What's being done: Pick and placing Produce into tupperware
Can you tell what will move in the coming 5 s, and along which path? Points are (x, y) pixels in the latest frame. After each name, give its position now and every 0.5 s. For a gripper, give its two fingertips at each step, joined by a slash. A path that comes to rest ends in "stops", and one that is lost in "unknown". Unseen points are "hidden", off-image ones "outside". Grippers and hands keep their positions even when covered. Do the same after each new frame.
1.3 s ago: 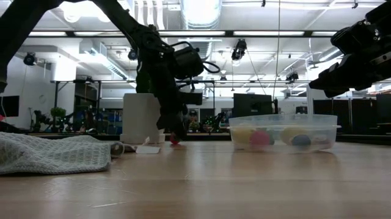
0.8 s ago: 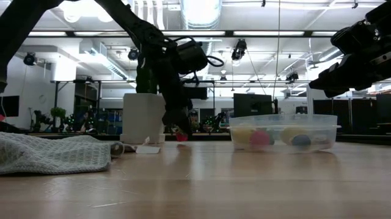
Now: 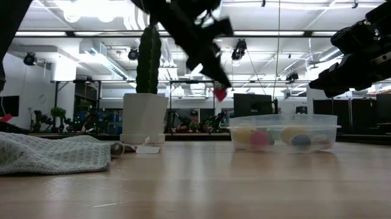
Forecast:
red toy strawberry: (220, 93) (262, 51) (279, 85) (280, 122) (283, 135) stops
robot's left gripper: (228, 82)/(228, 82) (265, 26)/(265, 26) (285, 53)/(285, 53) (293, 95)/(293, 95) (293, 90)/(295, 90) outside outside (90, 2)/(90, 2) (87, 13)/(87, 13) (76, 18)/(76, 18) (91, 51)/(91, 51)
robot's right gripper: (310, 86)/(310, 86) (310, 86)/(310, 86) (310, 87)/(310, 87) (310, 87)/(310, 87) (310, 87)/(310, 87) (310, 86)/(310, 86) (303, 53)/(303, 53) (297, 37)/(297, 37) (300, 58)/(300, 58) (298, 50)/(298, 50) (297, 54)/(297, 54)

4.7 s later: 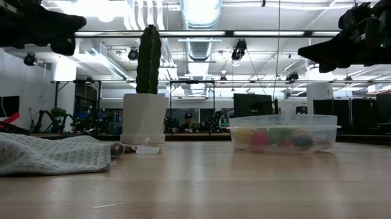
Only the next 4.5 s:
robot's left gripper: (82, 30)/(82, 30) (91, 58)/(91, 58) (92, 59)/(92, 59) stops
robot's right gripper: (298, 52)/(298, 52) (297, 54)/(297, 54) (300, 58)/(300, 58) stops

